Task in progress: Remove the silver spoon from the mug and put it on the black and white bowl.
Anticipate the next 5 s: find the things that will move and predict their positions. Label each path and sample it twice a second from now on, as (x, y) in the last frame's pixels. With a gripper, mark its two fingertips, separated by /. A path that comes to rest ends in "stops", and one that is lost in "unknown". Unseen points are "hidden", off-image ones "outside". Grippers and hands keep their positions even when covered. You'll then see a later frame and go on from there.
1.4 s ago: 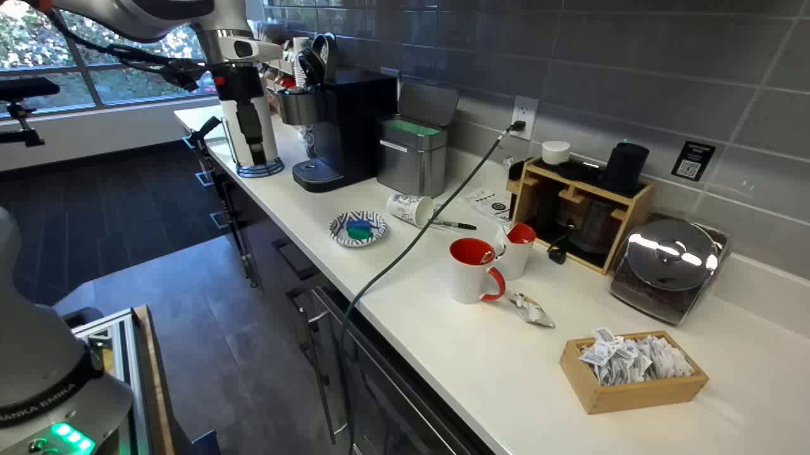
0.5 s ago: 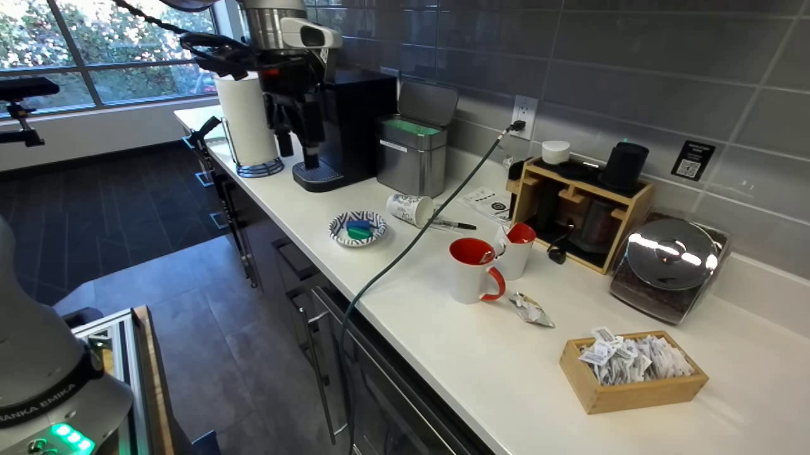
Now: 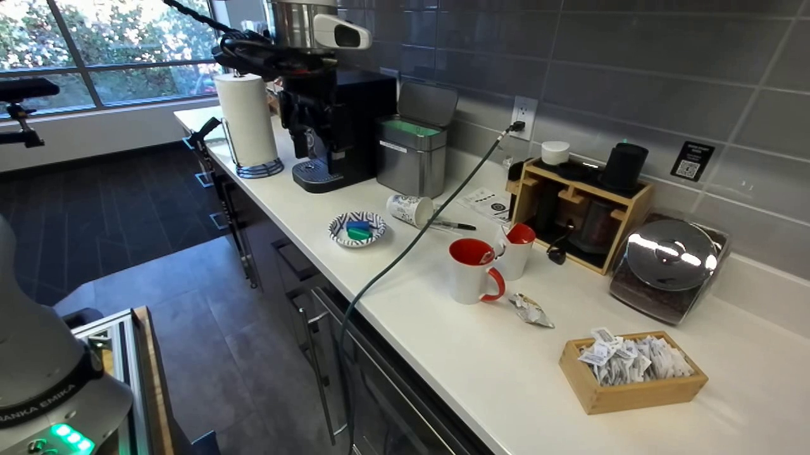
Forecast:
silver spoon: (477, 269) (477, 269) (477, 269) (477, 269) (477, 269) hidden hidden hidden hidden hidden (431, 233)
gripper: (336, 173)/(304, 159) (336, 173)/(305, 159) (383, 186)/(347, 157) (446, 217)/(413, 178) (460, 214)/(429, 176) (502, 230)/(475, 189) (535, 254)/(503, 217) (514, 289)/(487, 255) (498, 273)/(476, 247) (496, 265)/(487, 254) (484, 271)/(481, 266)

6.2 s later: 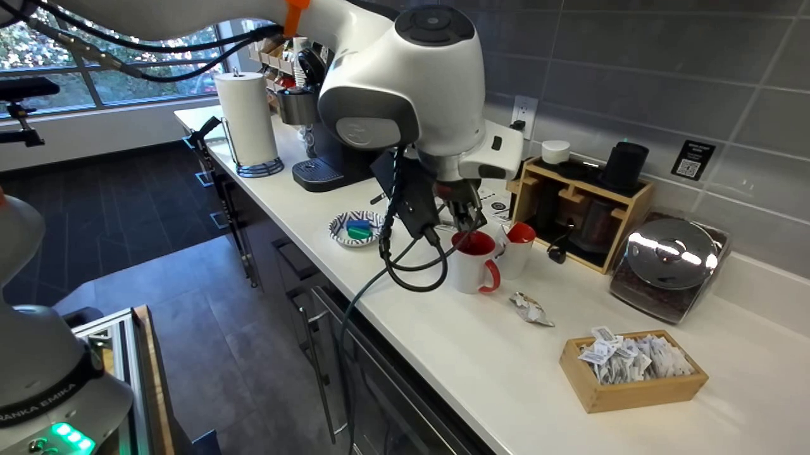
silver spoon: (413, 201) hidden hidden hidden (344, 204) (332, 204) (345, 212) (358, 220) (366, 224) stops
gripper: (461, 229)/(461, 228) (434, 212)/(433, 210) (384, 183)/(383, 182) (349, 200)/(348, 198) (325, 207)/(324, 205) (327, 204)/(326, 203) (359, 208)/(358, 207) (367, 223)/(366, 221) (369, 226)/(366, 222) (376, 240)/(365, 218) (393, 248)/(376, 217)

